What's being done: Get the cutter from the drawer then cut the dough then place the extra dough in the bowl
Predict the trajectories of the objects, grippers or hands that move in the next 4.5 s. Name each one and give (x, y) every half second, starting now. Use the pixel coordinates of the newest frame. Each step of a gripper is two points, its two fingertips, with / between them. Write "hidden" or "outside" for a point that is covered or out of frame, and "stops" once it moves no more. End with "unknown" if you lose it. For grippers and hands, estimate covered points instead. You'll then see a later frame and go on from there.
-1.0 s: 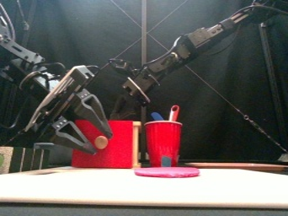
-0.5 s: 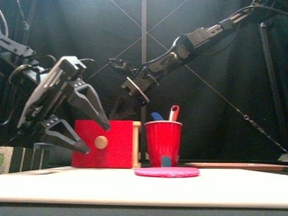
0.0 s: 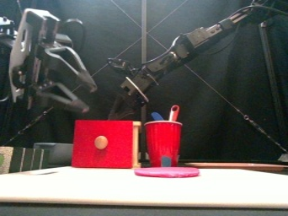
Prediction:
round metal cutter with handle: hidden hidden hidden hidden hidden hidden hidden (104, 120) (124, 98) (147, 88)
left gripper: (94, 91)/(87, 110) (88, 62)/(85, 70) (81, 56)/(79, 60) (80, 62)/(77, 65) (80, 62)/(77, 66) (78, 66)/(76, 69) (77, 69)/(75, 72) (76, 73)/(73, 76) (75, 77)/(72, 80) (74, 77)/(72, 81)
right gripper: (107, 126)/(111, 126) (104, 120)/(108, 121) (101, 112)/(105, 114) (105, 115)/(112, 117) (106, 128)/(115, 129) (104, 124)/(111, 125) (102, 120)/(106, 121) (102, 108)/(105, 109) (121, 86)/(125, 87) (143, 76)/(146, 77)

